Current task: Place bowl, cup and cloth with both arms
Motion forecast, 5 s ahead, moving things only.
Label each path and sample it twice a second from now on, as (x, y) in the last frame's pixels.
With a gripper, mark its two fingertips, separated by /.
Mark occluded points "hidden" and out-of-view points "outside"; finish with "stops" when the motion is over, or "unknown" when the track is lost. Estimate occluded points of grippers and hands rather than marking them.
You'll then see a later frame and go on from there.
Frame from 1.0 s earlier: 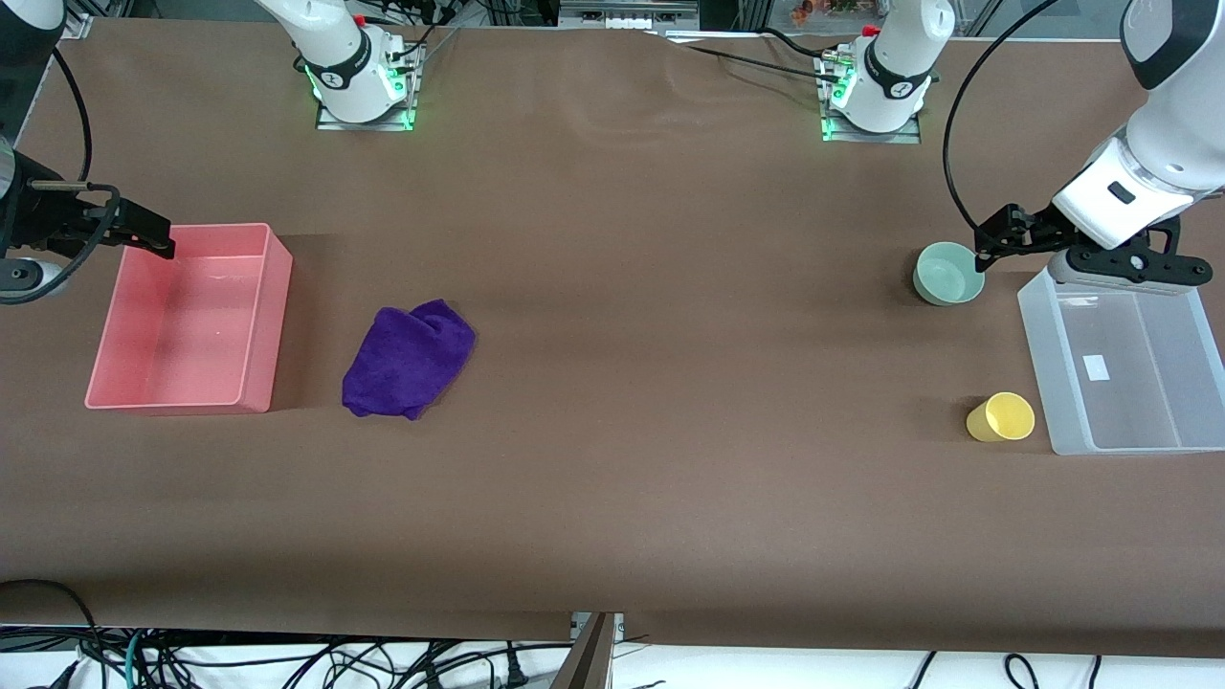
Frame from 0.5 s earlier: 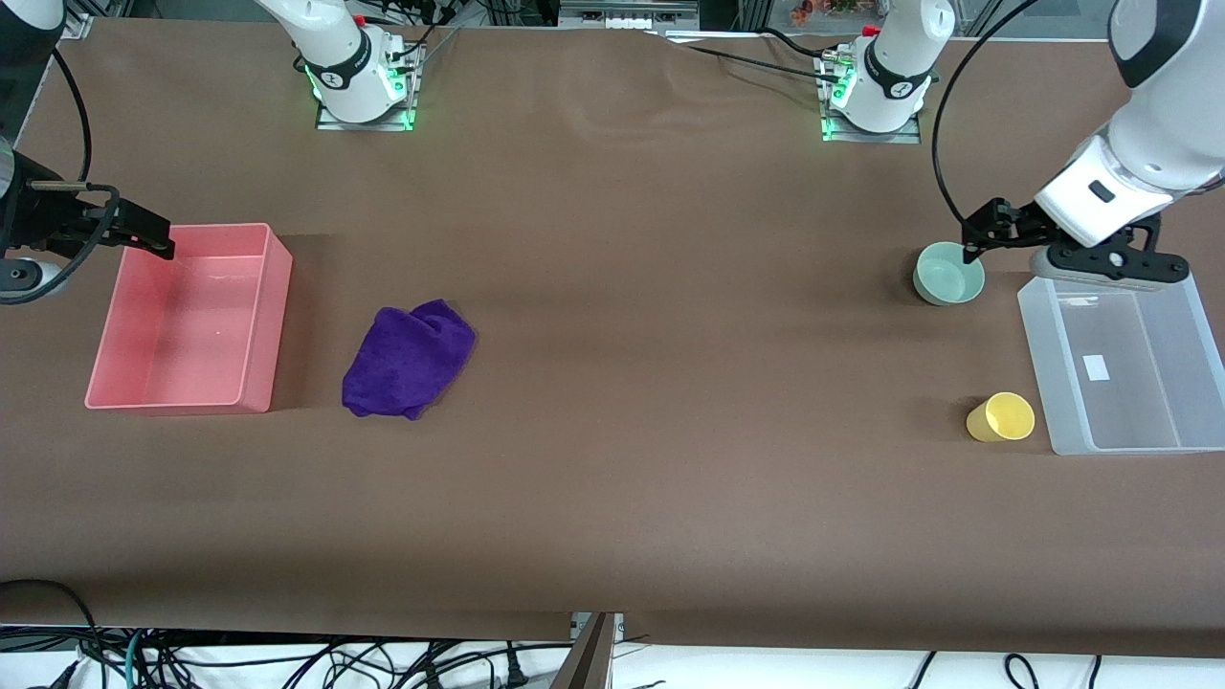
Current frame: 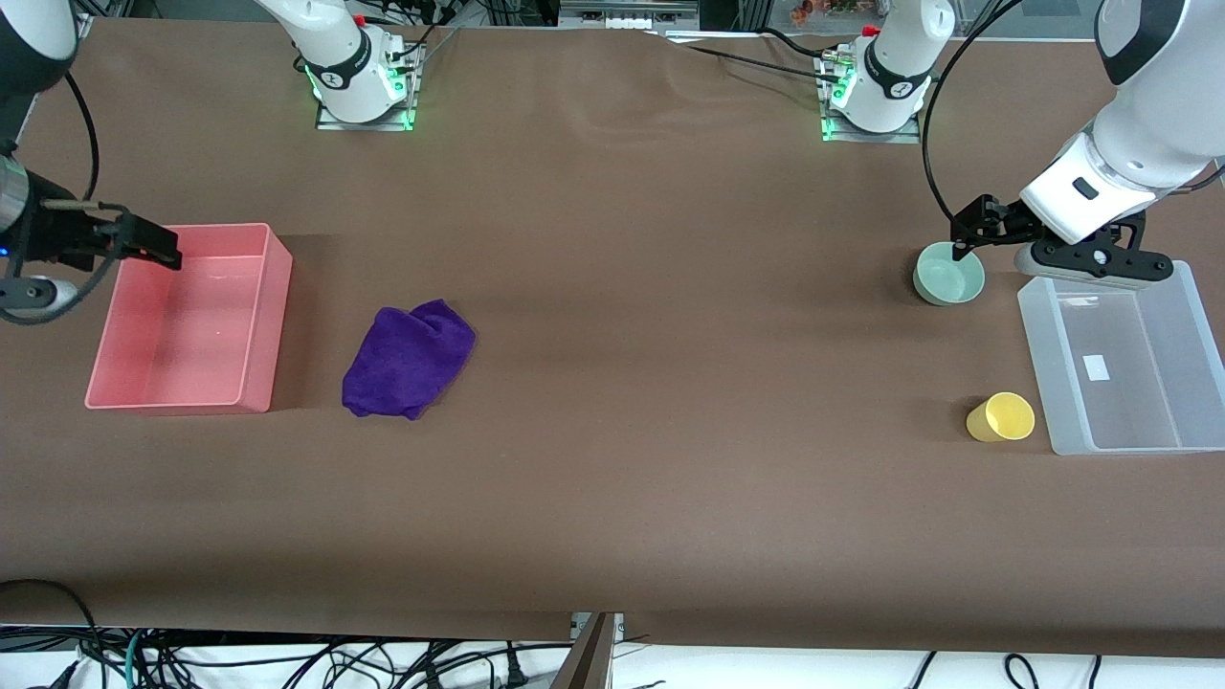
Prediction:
purple cloth: (408, 358) (408, 358) (408, 358) (408, 358) (409, 359) (386, 352) (288, 320) (189, 289) (190, 295) (216, 308) (216, 308)
pale green bowl: (947, 274) (947, 274) (947, 274) (947, 274) (947, 277) (964, 285) (1035, 307) (1105, 329) (1116, 344) (1108, 352) (1108, 352)
robot's left gripper: (958, 253)/(1031, 264) (951, 237)/(1021, 247) (949, 254)/(1003, 278) (948, 275)/(986, 312) (945, 291)/(968, 321) (955, 309)/(957, 312) (1032, 302)/(1034, 304) (1152, 345)/(1154, 347) (1125, 376)/(1130, 382) (1152, 367)/(1190, 407) (1028, 398)/(1070, 441)
robot's right gripper: (95, 264)/(176, 263) (220, 332)/(285, 326) (341, 365)/(394, 361) (377, 375)/(426, 369) (394, 376)/(418, 374) (388, 378)/(393, 378) (251, 328)/(257, 326) (117, 288)/(122, 286) (158, 288)/(164, 286) (107, 299)/(153, 282) (83, 282)/(156, 266)

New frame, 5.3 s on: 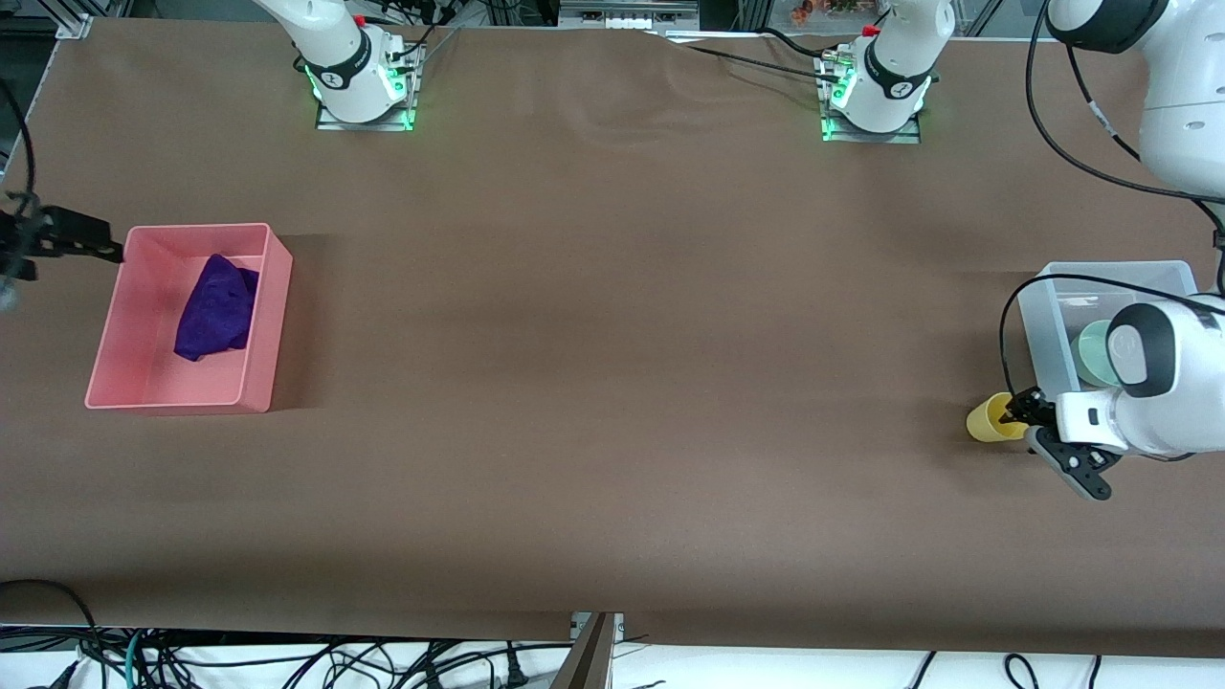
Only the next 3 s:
yellow cup: (1001, 417) (1010, 407) (1094, 361) (1138, 346) (1132, 348) (1120, 352) (1112, 354)
robot's left gripper: (1005, 418)/(1035, 448) (1015, 431)/(1017, 433) (1110, 382)/(1112, 383) (1173, 362)/(1174, 364) (1153, 361)/(1171, 381) (1134, 324)/(1184, 371) (1001, 309)/(1067, 343)
robot's right gripper: (39, 271)/(119, 255) (36, 218)/(117, 204) (73, 210)/(160, 200) (72, 210)/(158, 200) (57, 208)/(143, 201) (57, 210)/(143, 203) (57, 221)/(143, 215)

